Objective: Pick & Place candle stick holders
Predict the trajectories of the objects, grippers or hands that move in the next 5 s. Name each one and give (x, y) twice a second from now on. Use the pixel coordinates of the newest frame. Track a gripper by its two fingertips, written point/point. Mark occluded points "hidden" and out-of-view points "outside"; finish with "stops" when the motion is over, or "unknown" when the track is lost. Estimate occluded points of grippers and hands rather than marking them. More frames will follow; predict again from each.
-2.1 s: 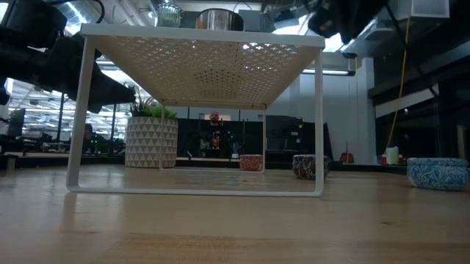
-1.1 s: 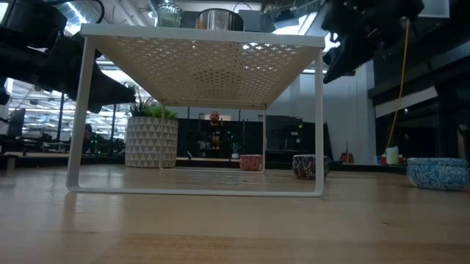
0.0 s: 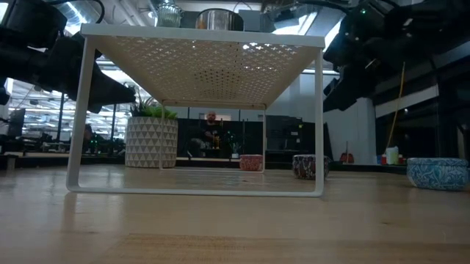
black and white speckled candle holder: (311, 166) (311, 166) (311, 166) (311, 165) (312, 164) (311, 166) (311, 166) (312, 166) (320, 161) (323, 151) (308, 117)
right gripper: (321, 112)/(325, 92) (318, 122)/(323, 99) (306, 120)/(318, 105) (310, 137)/(317, 121) (314, 154)/(316, 138) (317, 168)/(315, 152) (313, 169)/(313, 155) (311, 166)/(312, 156) (318, 160)/(319, 153) (321, 149)/(323, 143) (307, 115)/(308, 110)

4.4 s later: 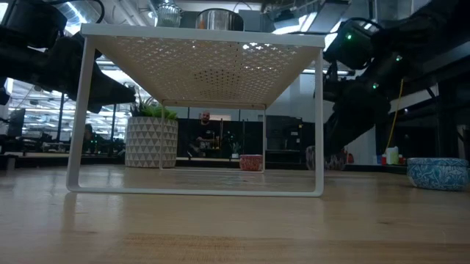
black and white speckled candle holder: (326, 158) (311, 124) (296, 90) hidden hidden hidden hidden hidden hidden hidden hidden
right gripper: (324, 155)/(325, 150) (310, 122)/(311, 116) (296, 89)/(297, 83) (280, 70)/(281, 64) (262, 61)/(263, 55) (258, 59)/(261, 51) (263, 48)/(265, 40) (268, 37)/(271, 33) (275, 47)/(276, 42) (281, 62)/(280, 56) (274, 102)/(275, 98)

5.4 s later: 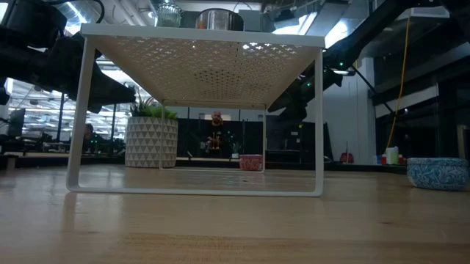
red and white speckled candle holder: (252, 163) (252, 163) (252, 163) (252, 163) (252, 163) (256, 163) (262, 163) (268, 163) (281, 164) (294, 164) (320, 165)
right gripper: (269, 111)/(275, 121) (263, 137)/(266, 128) (261, 143)/(266, 132) (258, 148)/(263, 136) (252, 154)/(259, 148) (254, 157)/(260, 156) (261, 158)/(266, 156) (268, 159)/(271, 157) (283, 159)/(285, 157) (299, 159)/(301, 156) (319, 160)/(320, 157)

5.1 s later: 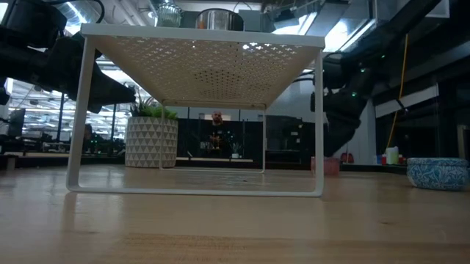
red and white speckled candle holder: (325, 166) (336, 166) stops
right gripper: (324, 160)/(325, 157) (333, 160)/(330, 157) (347, 145)/(335, 148) (361, 130)/(339, 139) (363, 132)/(343, 140) (366, 135)/(348, 140) (369, 137)/(352, 140) (363, 139)/(350, 138) (356, 145)/(344, 143) (345, 159)/(333, 153) (340, 171)/(329, 159)

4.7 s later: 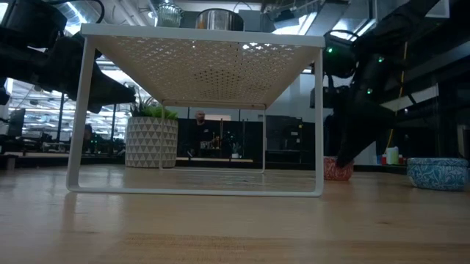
red and white speckled candle holder: (336, 168) (336, 168) (338, 162) (329, 123) (308, 79) hidden hidden hidden hidden hidden hidden
right gripper: (339, 166)/(328, 158) (341, 174)/(330, 161) (345, 169)/(341, 158) (334, 129)/(331, 120) (301, 83)/(301, 75) (278, 70)/(278, 63) (254, 58)/(256, 51) (250, 53)/(250, 46) (250, 50)/(249, 43) (276, 49)/(273, 42) (295, 86)/(294, 81)

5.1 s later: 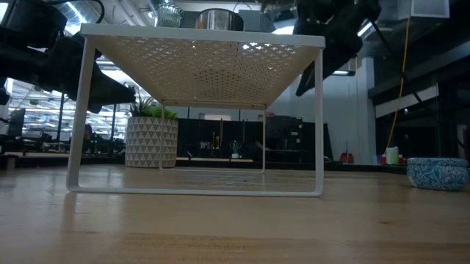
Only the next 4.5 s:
right gripper: (298, 95)/(298, 90) (294, 114)/(292, 111) (291, 123)/(289, 120) (293, 124)/(293, 120) (306, 122)/(305, 119) (321, 113)/(319, 111) (325, 102)/(323, 99) (306, 88)/(305, 84) (292, 78)/(292, 74) (284, 87)/(284, 83)

